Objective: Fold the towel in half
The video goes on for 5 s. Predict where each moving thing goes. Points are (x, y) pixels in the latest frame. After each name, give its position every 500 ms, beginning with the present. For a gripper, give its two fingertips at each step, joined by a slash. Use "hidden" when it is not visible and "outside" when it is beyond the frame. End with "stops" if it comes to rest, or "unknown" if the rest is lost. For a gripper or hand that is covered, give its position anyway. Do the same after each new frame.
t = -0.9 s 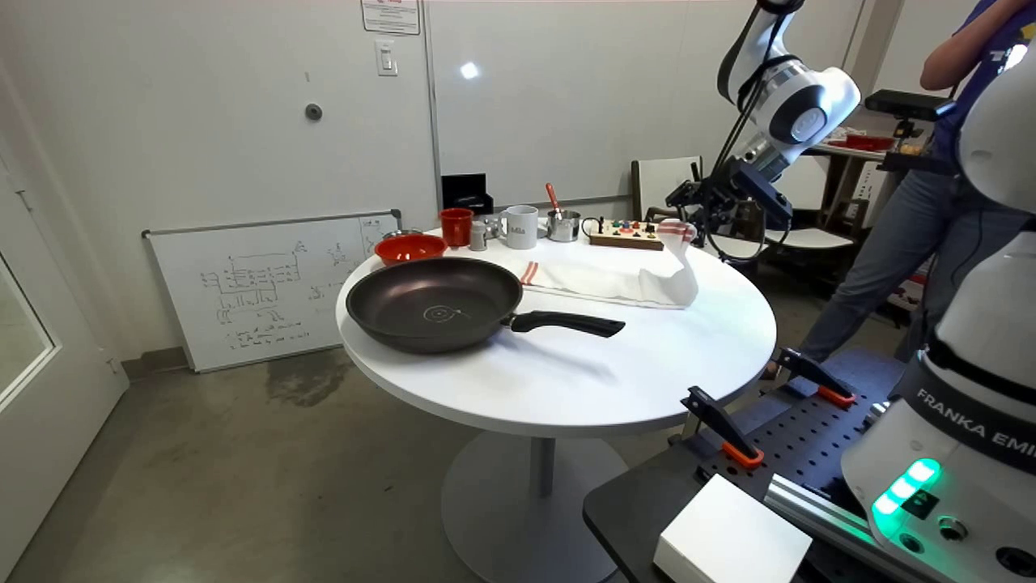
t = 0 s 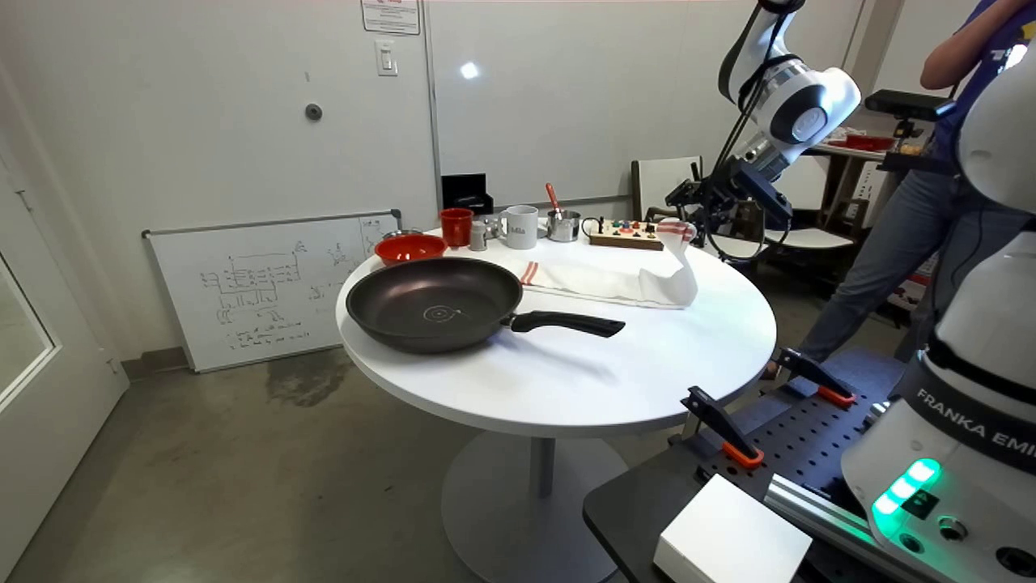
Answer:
white towel with red stripes: (625, 279) (622, 278) (613, 274) (601, 274) (589, 275) (579, 275) (575, 275) (570, 275) (562, 274) stops
gripper: (674, 234)/(673, 234) (671, 234)/(671, 233) (636, 220)/(635, 220) (610, 226)/(609, 225) (577, 234)/(577, 233) (567, 231)/(566, 231) (551, 231)/(550, 230) (539, 237)/(539, 236) (525, 242)/(524, 242) (522, 242)/(505, 233) (536, 222)/(505, 202)

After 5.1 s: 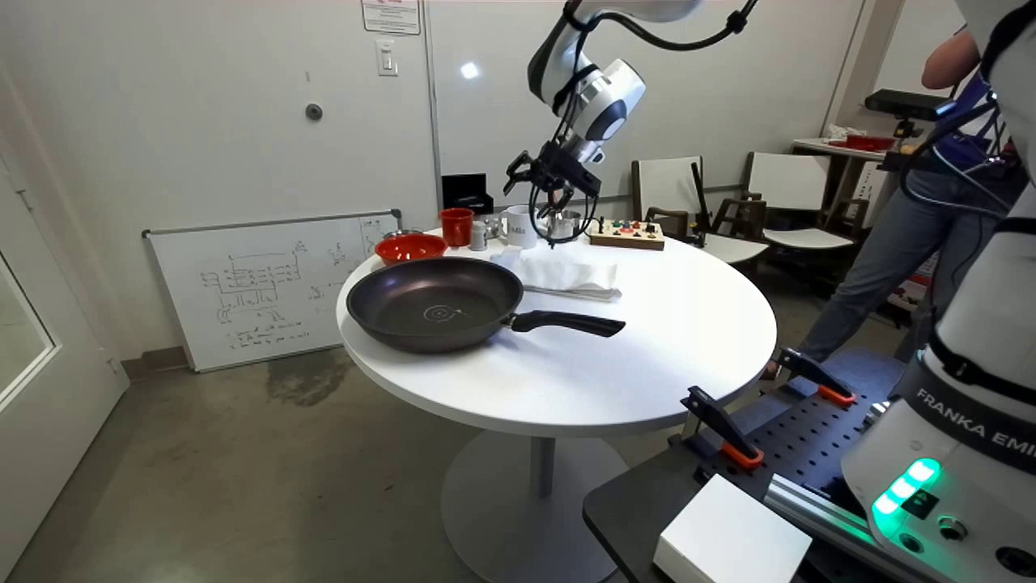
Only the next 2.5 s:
gripper: (538, 217)/(507, 196) (576, 207)/(548, 179) (606, 207)/(579, 179) (632, 228)/(602, 215) (651, 220)/(622, 223) (651, 225)/(627, 230)

